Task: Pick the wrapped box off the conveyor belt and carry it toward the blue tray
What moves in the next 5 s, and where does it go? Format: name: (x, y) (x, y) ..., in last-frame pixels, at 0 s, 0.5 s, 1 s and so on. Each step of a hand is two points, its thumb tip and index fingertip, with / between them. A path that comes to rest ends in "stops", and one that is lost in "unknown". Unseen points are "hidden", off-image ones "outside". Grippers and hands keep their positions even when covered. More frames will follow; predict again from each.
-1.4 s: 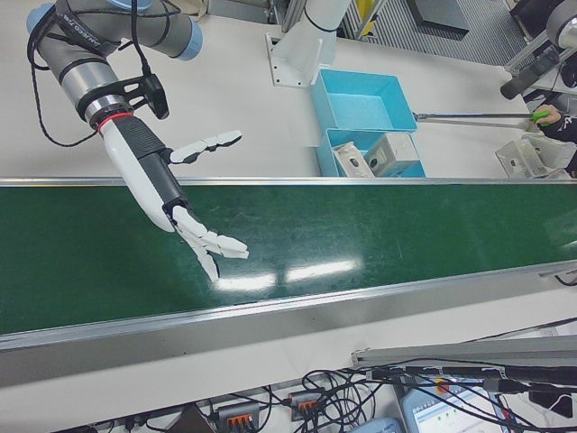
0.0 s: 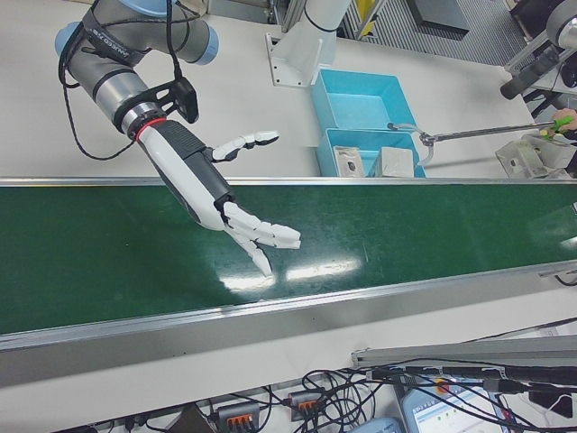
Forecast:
large wrapped box: (575, 208) (573, 210) (571, 212) (569, 214) (567, 213) (565, 212) (562, 211) (558, 210) (555, 209) (550, 208) (546, 207)
small white box: (393, 165) (393, 164) (394, 164) (401, 163) (442, 165) (482, 166) (489, 166) stops
small white printed box: (349, 165) (349, 165) (349, 165) (349, 165) (349, 165) (349, 165) (349, 165) (349, 165) (349, 165) (356, 167) (362, 168)
reacher tool with green handle: (482, 133) (481, 137) (480, 142) (484, 143) (507, 129) (531, 116) (496, 120) (462, 125) (444, 129) (456, 126) (464, 126)
left hand (white robot hand): (278, 136)/(300, 235) (272, 136)/(293, 233) (267, 136)/(286, 231) (262, 137)/(280, 229) (262, 138)/(280, 226) (262, 140)/(280, 224) (260, 138)/(278, 224) (259, 136)/(278, 227) (258, 135)/(278, 232) (259, 164)/(276, 217) (261, 185)/(277, 214)
hand (human hand) on the right: (554, 117)/(555, 130) (552, 120)/(554, 132) (550, 122)/(552, 134) (548, 124)/(551, 135) outside outside (545, 103)/(547, 118) (535, 103)/(538, 119) (518, 104)/(520, 120) (529, 101)/(532, 116) (536, 100)/(540, 114)

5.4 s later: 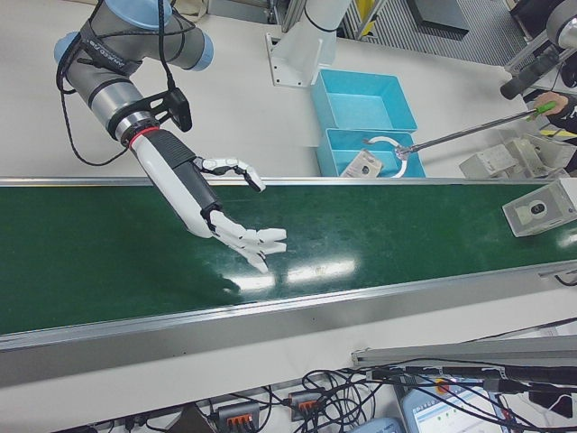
large wrapped box: (543, 207) (537, 207) (530, 208) (523, 208) (516, 208) (509, 209) (500, 209) (492, 209) (482, 210) (473, 210) (463, 210)
small white printed box: (362, 169) (369, 155) (394, 148) (445, 154) (496, 159) (528, 163) stops
reacher tool with green handle: (464, 133) (466, 125) (470, 117) (476, 108) (483, 100) (482, 94) (470, 91) (460, 89) stops
left hand (white robot hand): (263, 189)/(286, 233) (265, 182)/(289, 219) (266, 178)/(292, 212) (267, 178)/(294, 216) (267, 177)/(296, 219) (284, 175)/(314, 221) (329, 169)/(361, 221) (368, 165)/(401, 222) (375, 168)/(405, 228) (381, 170)/(409, 234) (386, 172)/(411, 238)
hand (human hand) on the right: (536, 103)/(538, 114) (534, 103)/(537, 116) (537, 103)/(539, 117) (545, 103)/(546, 117) (553, 104)/(554, 117) (548, 107)/(548, 119) (522, 117)/(521, 125) (500, 124)/(498, 129) stops

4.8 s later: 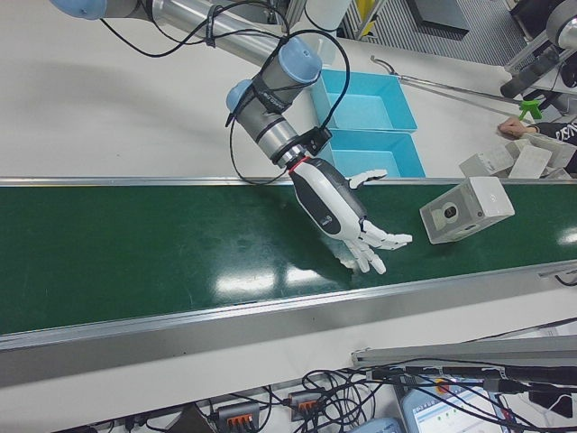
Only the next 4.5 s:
large wrapped box: (467, 210) (456, 210) (445, 210) (436, 209) (428, 208) (422, 206) (420, 191) (422, 159) (423, 126) (425, 105)
left hand (white robot hand): (386, 172)/(412, 238) (385, 172)/(409, 239) (385, 172)/(407, 240) (390, 173)/(412, 239) (399, 173)/(423, 237) (404, 175)/(432, 234) (403, 166)/(435, 220) (407, 134)/(435, 187) (411, 102)/(435, 153) (413, 81)/(435, 131)

